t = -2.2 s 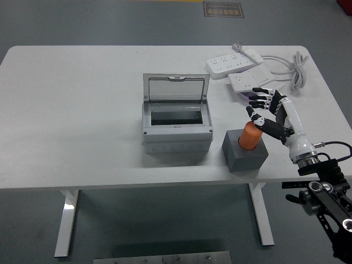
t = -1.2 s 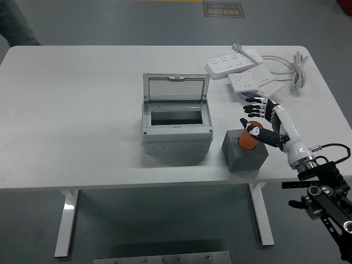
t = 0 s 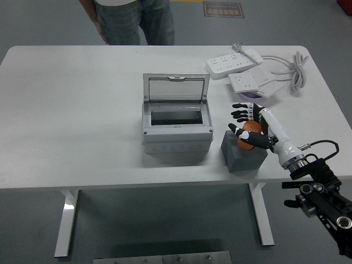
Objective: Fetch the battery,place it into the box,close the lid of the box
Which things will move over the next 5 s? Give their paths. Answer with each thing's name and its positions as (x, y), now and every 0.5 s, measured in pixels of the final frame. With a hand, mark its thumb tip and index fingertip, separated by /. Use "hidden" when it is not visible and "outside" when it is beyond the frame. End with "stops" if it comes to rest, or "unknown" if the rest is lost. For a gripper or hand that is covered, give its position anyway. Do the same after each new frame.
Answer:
orange cylindrical battery: (250, 135) (250, 135) (251, 135) (251, 135) (250, 134) (248, 133) (248, 133) (249, 127) (251, 121) (251, 104) (228, 94)
black and white robot hand: (229, 125)/(233, 106) (234, 126)/(237, 107) (239, 128)/(241, 111) (241, 130)/(242, 116) (241, 130)/(240, 118) (238, 127)/(235, 119) (237, 126)/(233, 118) (238, 119)/(235, 111) (240, 112)/(238, 103) (238, 97)/(234, 89) (211, 91)/(207, 87)
human hand on the left: (105, 37)/(108, 43) (116, 5)/(117, 10) (95, 34)/(97, 38) (126, 69)/(128, 75) (150, 93)/(144, 102) (153, 94)/(142, 121) (154, 94)/(141, 127) stops
human hand on the right: outside outside (198, 27)/(201, 34) (191, 73)/(199, 84) (192, 94)/(205, 103) (193, 93)/(209, 113) (193, 94)/(211, 117) stops

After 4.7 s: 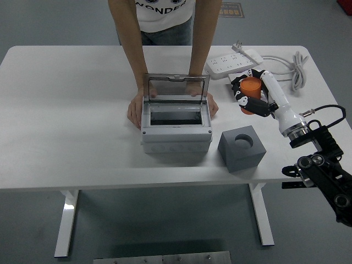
orange cylindrical battery: (251, 96) (213, 92) (197, 104) (199, 102) (187, 105) (182, 108) (182, 108) (184, 110) (184, 111) (184, 115) (184, 119)
black and white robot hand: (235, 90)/(232, 83) (194, 91)/(190, 89) (182, 106)/(178, 104) (183, 103)/(180, 101) (171, 107)/(168, 103) (165, 110)/(161, 106) (165, 110)/(162, 107) (166, 111)/(163, 108) (164, 112)/(161, 107) (161, 119)/(160, 107) (161, 119)/(160, 107)

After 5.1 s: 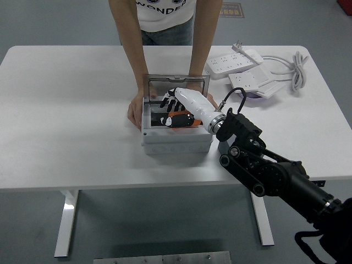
black and white robot hand: (161, 119)/(161, 107) (159, 113)/(164, 102) (173, 100)/(179, 90) (190, 68)/(197, 60) (182, 47)/(192, 42) (180, 42)/(188, 35) (173, 51)/(179, 48) (164, 69)/(171, 64) (161, 79)/(169, 71) (161, 77)/(170, 67) (162, 80)/(171, 70)
human hand on the left: (155, 96)/(141, 129) (155, 96)/(141, 129) (154, 96)/(141, 130) (153, 99)/(141, 131) (153, 100)/(141, 129) (153, 100)/(141, 129) (153, 100)/(141, 128) (153, 100)/(141, 123) (154, 100)/(142, 118) (153, 100)/(142, 114) (153, 100)/(142, 114)

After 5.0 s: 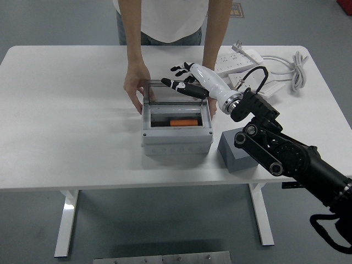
transparent hinged box lid: (176, 92) (176, 95) (176, 101) (175, 108) (174, 114) stops
black and white robot hand: (162, 80)/(171, 70) (161, 86)/(171, 75) (163, 92)/(174, 82) (166, 100)/(180, 89) (173, 102)/(188, 92) (196, 91)/(209, 82) (233, 82)/(235, 75) (271, 93)/(269, 73) (292, 83)/(291, 66) (286, 75)/(285, 62) (276, 78)/(279, 65)
human hand on the left: (153, 100)/(142, 114) (153, 100)/(142, 114) (153, 100)/(142, 114) (153, 100)/(142, 113) (144, 84)/(134, 97) (86, 23)/(86, 31) (11, 21)/(5, 26) outside outside outside outside
human hand on the right: (195, 98)/(211, 119) (195, 98)/(211, 119) (195, 98)/(211, 119) (196, 98)/(211, 119) (195, 94)/(208, 113) (188, 79)/(197, 88) outside outside outside outside outside

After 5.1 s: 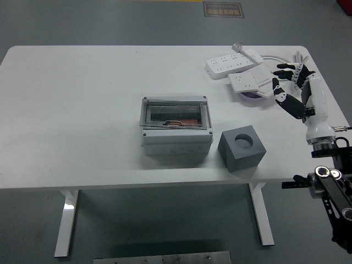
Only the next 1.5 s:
black and white robot hand: (274, 79)/(277, 66) (263, 86)/(286, 55) (276, 77)/(304, 45) (276, 76)/(306, 42)

